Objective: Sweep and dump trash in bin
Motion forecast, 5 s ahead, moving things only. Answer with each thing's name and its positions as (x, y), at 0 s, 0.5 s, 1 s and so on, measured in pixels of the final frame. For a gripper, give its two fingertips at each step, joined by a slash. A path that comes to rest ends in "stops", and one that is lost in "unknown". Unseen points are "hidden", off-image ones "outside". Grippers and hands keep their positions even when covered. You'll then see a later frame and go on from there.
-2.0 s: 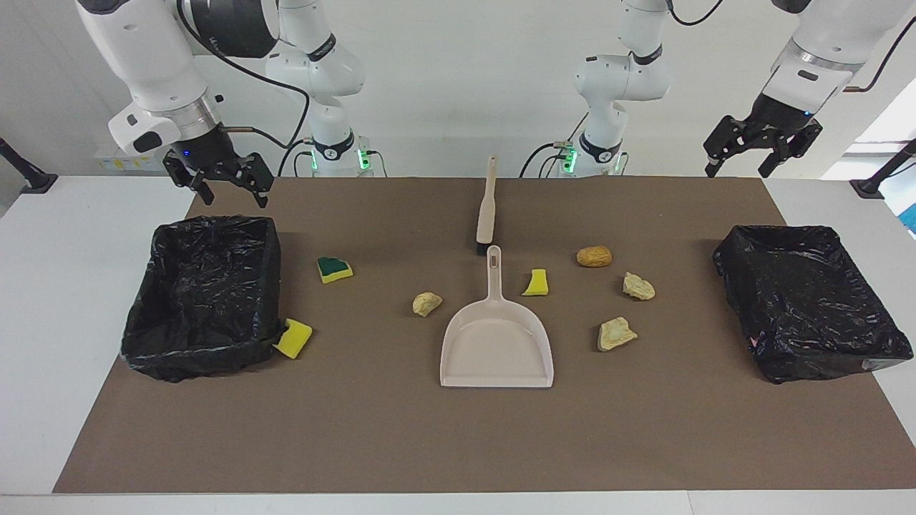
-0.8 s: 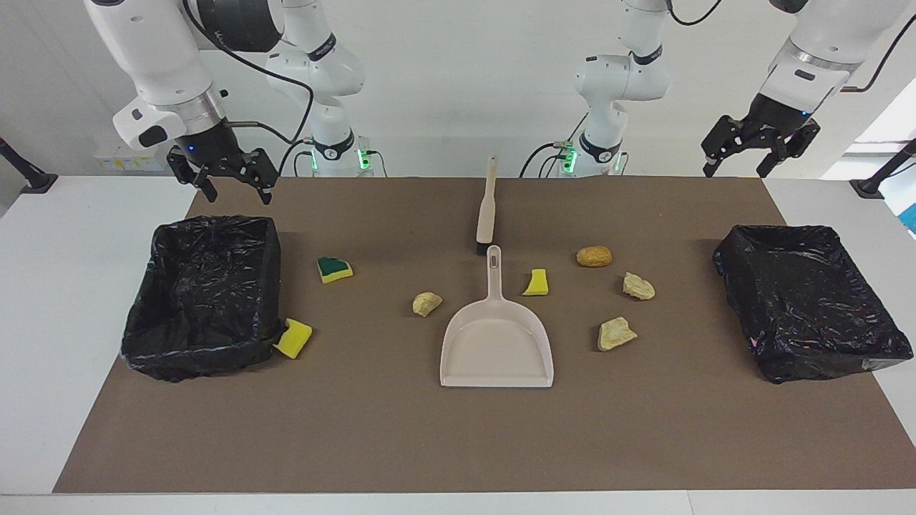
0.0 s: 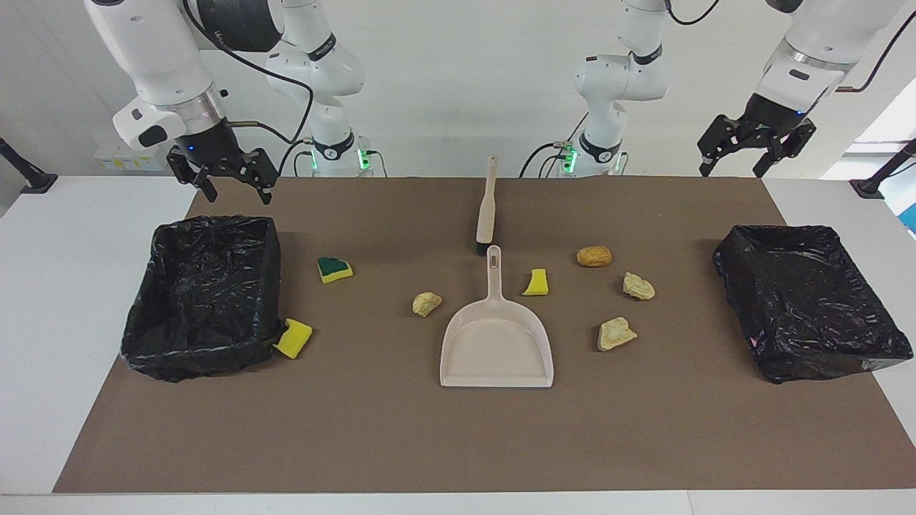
beige hand brush: (487, 212) (487, 212) (487, 212) (487, 212) (487, 212) (487, 212) (487, 212) (487, 213) (502, 219) (530, 233) (557, 243)
yellow sponge piece with green back: (537, 283) (537, 283) (537, 283) (537, 283) (537, 283) (537, 283) (537, 283) (537, 283) (539, 285) (547, 288) (558, 292)
robot's left gripper: (707, 173)/(757, 173) (702, 172)/(751, 172) (684, 170)/(734, 172) (598, 161)/(643, 165) (523, 166)/(562, 169) (485, 168)/(519, 172) (478, 182)/(506, 185) (484, 186)/(496, 187) (496, 189)/(505, 190) (524, 213)/(534, 212) (542, 212)/(551, 210)
robot's right gripper: (215, 199)/(266, 201) (215, 199)/(266, 201) (215, 199)/(266, 201) (215, 199)/(266, 201) (215, 199)/(266, 201) (215, 199)/(266, 201) (215, 199)/(266, 201) (215, 199)/(266, 201) (215, 199)/(266, 201) (212, 199)/(262, 201) (263, 215)/(312, 214)

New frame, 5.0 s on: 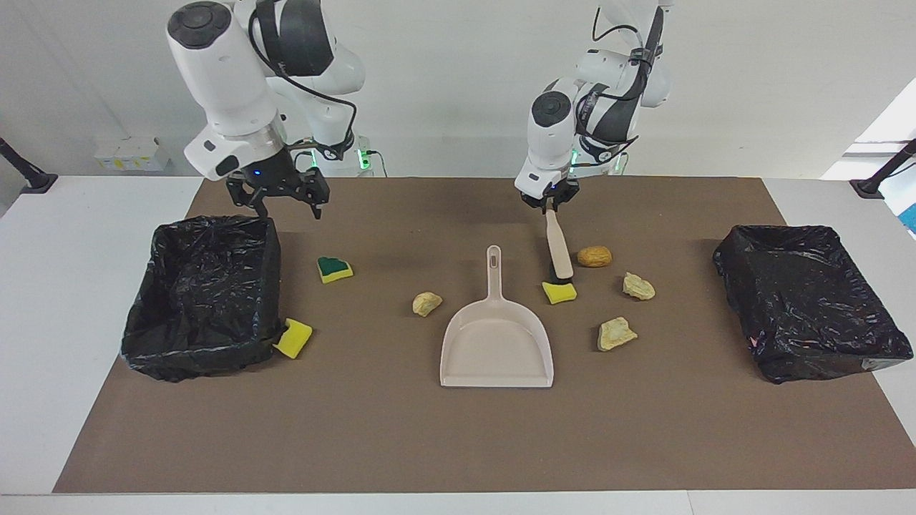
beige hand brush: (558, 243) (587, 242) (619, 242) (676, 252) (694, 263) (691, 267) (687, 267) (679, 263) (661, 258) (607, 263) (548, 265)
beige dustpan: (495, 335) (495, 335) (495, 335) (495, 335) (495, 336) (484, 335) (481, 312) (479, 291) (475, 281) (481, 285) (485, 287)
yellow sponge piece with green back: (560, 292) (568, 292) (568, 292) (568, 292) (568, 292) (568, 292) (568, 292) (568, 292) (568, 292) (553, 294) (511, 297)
golden brown bread roll: (594, 256) (598, 256) (598, 256) (598, 256) (598, 256) (598, 256) (598, 256) (598, 256) (598, 256) (583, 253) (571, 250)
small pale bread chunk: (638, 286) (638, 286) (638, 286) (638, 286) (638, 286) (638, 286) (638, 286) (638, 286) (634, 286) (592, 288) (530, 288)
robot's left gripper: (544, 212)/(553, 211) (567, 208)/(577, 206) (602, 204)/(612, 202) (658, 216)/(668, 214) (674, 228)/(684, 227) (673, 232)/(683, 231) (670, 234)/(680, 233) (665, 229)/(674, 228) (643, 229)/(653, 226) (590, 232)/(599, 230) (527, 234)/(537, 234)
robot's right gripper: (268, 218)/(317, 216) (361, 261)/(407, 259) (437, 283)/(478, 283) (476, 282)/(514, 282) (486, 287)/(499, 287) (463, 281)/(477, 279) (438, 271)/(448, 263) (431, 267)/(435, 257) (429, 270)/(430, 259) (434, 278)/(434, 267) (437, 283)/(437, 272)

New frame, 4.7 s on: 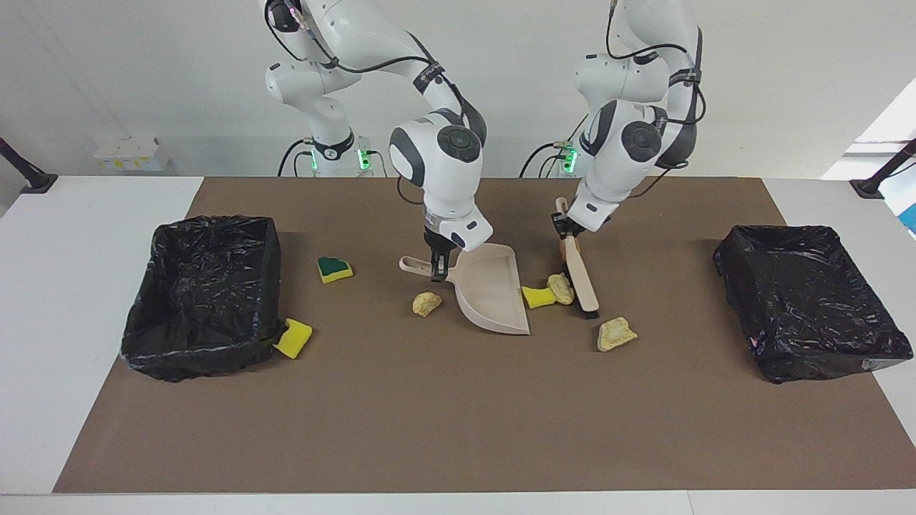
beige hand brush: (578, 267) (519, 262) (542, 225) (568, 216) (578, 220) (544, 252) (538, 266) (576, 274) (646, 304) (627, 312) (583, 294)
yellow sponge piece with green back: (538, 296) (486, 298) (482, 296) (483, 299) (484, 300) (482, 301) (479, 301) (477, 295) stops
golden brown bread roll: (570, 250) (572, 250) (572, 250) (572, 250) (564, 256) (531, 278) (508, 287) (503, 283) (499, 279) stops
small pale bread chunk: (561, 289) (500, 286) (498, 286) (498, 288) (498, 289) (493, 288) (480, 283) (475, 276) stops
large pale bread wedge: (615, 333) (615, 333) (615, 333) (615, 333) (615, 333) (615, 333) (615, 333) (615, 333) (615, 333) (597, 331) (555, 312)
robot's left gripper: (562, 237)/(571, 236) (510, 228)/(519, 229) (529, 192)/(539, 191) (556, 176)/(565, 171) (554, 197)/(561, 191) (511, 233)/(518, 228) (502, 228)/(511, 227) (565, 237)/(575, 236) (638, 265)/(649, 266) (643, 284)/(654, 286) (582, 264)/(592, 267)

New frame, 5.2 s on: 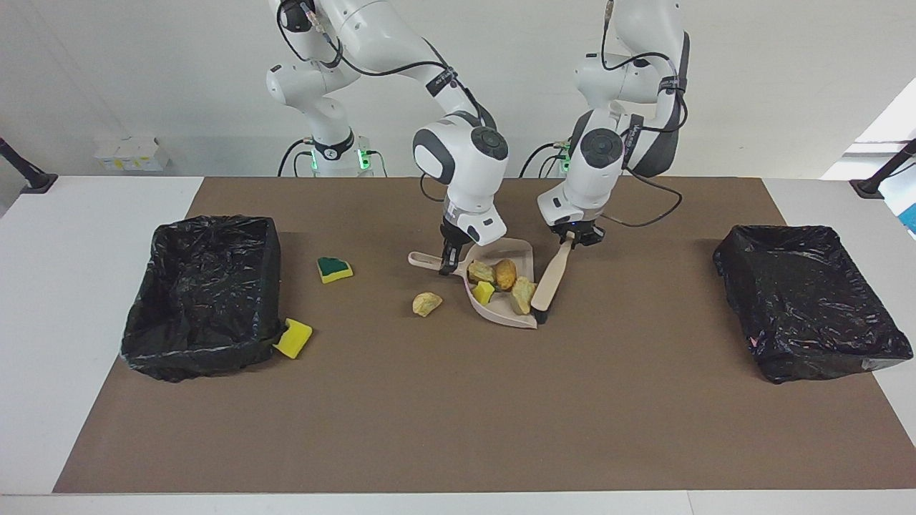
beige hand brush: (551, 273) (538, 259) (560, 251) (558, 227) (525, 207) (511, 202) stops
beige dustpan: (494, 280) (494, 280) (479, 282) (440, 278) (370, 279) (288, 279) (183, 268) (159, 264) (150, 260) (150, 257) (148, 252)
yellow sponge piece with green back: (482, 292) (482, 295) (467, 298) (426, 295) (354, 297) (269, 293) (165, 279) (150, 277) (161, 282) (184, 283) (189, 281)
golden brown bread roll: (505, 273) (500, 268) (485, 269) (448, 263) (381, 263) (305, 259) (204, 249) (185, 248) (192, 249) (235, 256) (255, 249)
small pale bread chunk: (481, 272) (479, 273) (465, 277) (427, 270) (357, 270) (276, 266) (172, 253) (152, 251) (162, 250) (205, 262) (245, 276)
large pale bread wedge: (522, 295) (511, 289) (499, 290) (463, 286) (394, 289) (312, 288) (205, 279) (186, 278) (192, 281) (219, 289) (220, 294)
robot's left gripper: (562, 242)/(572, 246) (547, 226)/(557, 229) (563, 218)/(573, 219) (548, 192)/(558, 191) (512, 178)/(521, 177) (500, 175)/(508, 174) (497, 174)/(506, 173) (486, 176)/(516, 175) (518, 183)/(557, 185) (576, 197)/(621, 197) (644, 183)/(693, 183)
robot's right gripper: (443, 275)/(445, 265) (442, 280)/(443, 271) (430, 287)/(430, 277) (384, 277)/(386, 265) (307, 278)/(311, 265) (220, 266)/(227, 254) (99, 249)/(109, 236) (85, 249)/(92, 236) (74, 245)/(80, 232) (82, 240)/(88, 227) (71, 228)/(76, 215)

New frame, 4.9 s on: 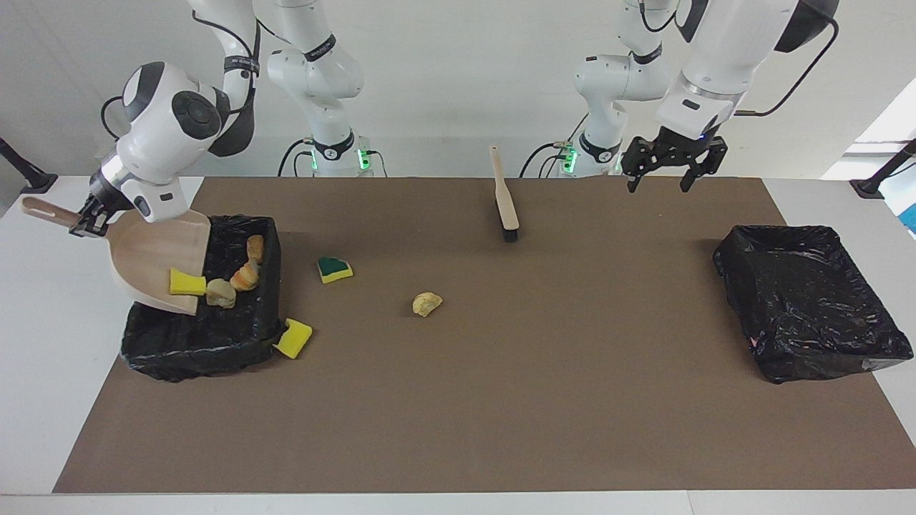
beige dustpan: (149, 255) (147, 244) (147, 234) (178, 232) (246, 249) (301, 284) (352, 301) (436, 302) (489, 323) (508, 334) (507, 336)
yellow sponge piece with green back: (186, 283) (201, 273) (212, 275) (216, 287) stops
large pale bread wedge: (220, 293) (218, 296) (215, 306) (213, 319) stops
robot's left gripper: (633, 189)/(682, 188) (658, 174)/(709, 177) (666, 175)/(717, 178) (672, 175)/(723, 178) stops
robot's right gripper: (75, 233)/(80, 220) (62, 211)/(66, 198) (73, 214)/(76, 200) (93, 208)/(98, 196) (173, 221)/(182, 210) (250, 242)/(263, 235) (325, 250)/(340, 247) (415, 248)/(429, 247) (486, 270)/(500, 271) (491, 284)/(512, 284) (477, 262)/(516, 262)

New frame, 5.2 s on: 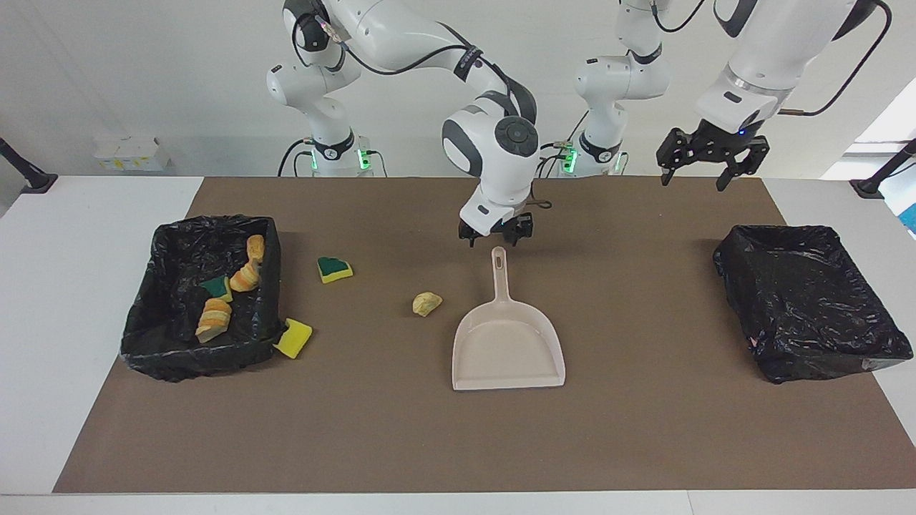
beige hand brush: hidden (505, 202) (505, 202) (505, 202) (505, 202) (505, 202) (505, 202) (505, 201) (499, 200) (466, 205) (412, 229)
beige dustpan: (507, 336) (507, 336) (507, 336) (507, 336) (507, 336) (507, 336) (505, 342) (519, 341) (540, 325) (539, 308) (532, 295)
robot's left gripper: (668, 181)/(719, 186) (609, 221)/(657, 228) (547, 243)/(591, 253) (499, 263)/(539, 271) (490, 273)/(528, 279) (486, 282)/(512, 285) (497, 286)/(510, 288) (533, 283)/(547, 287) (580, 276)/(590, 285) (590, 273)/(597, 284) (580, 262)/(585, 273)
robot's right gripper: (473, 246)/(512, 246) (460, 198)/(498, 195) (472, 170)/(507, 166) (480, 171)/(513, 167) (481, 175)/(511, 172) (483, 175)/(509, 172) (485, 176)/(506, 173) (489, 175)/(506, 173) (488, 170)/(497, 169) (465, 173)/(473, 174) (408, 199)/(417, 203)

